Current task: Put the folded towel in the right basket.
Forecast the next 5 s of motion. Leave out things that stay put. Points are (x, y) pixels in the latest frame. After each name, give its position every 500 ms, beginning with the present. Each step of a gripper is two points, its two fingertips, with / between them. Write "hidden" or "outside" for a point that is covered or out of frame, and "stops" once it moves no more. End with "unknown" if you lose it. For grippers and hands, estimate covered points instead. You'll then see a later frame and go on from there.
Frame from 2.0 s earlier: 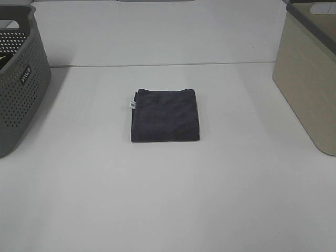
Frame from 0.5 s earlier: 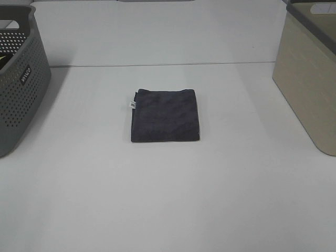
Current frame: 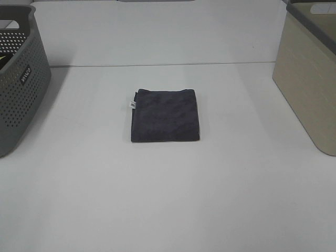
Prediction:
black robot gripper: outside outside outside outside outside outside (240, 40)/(270, 43) (213, 74)/(238, 78) (195, 100)/(216, 108) (181, 109)/(202, 114) (181, 113)/(188, 114)

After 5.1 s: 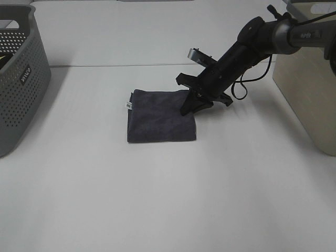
dark folded towel: (162, 116) (204, 66) (246, 16) (318, 3) hidden hidden hidden hidden hidden hidden hidden

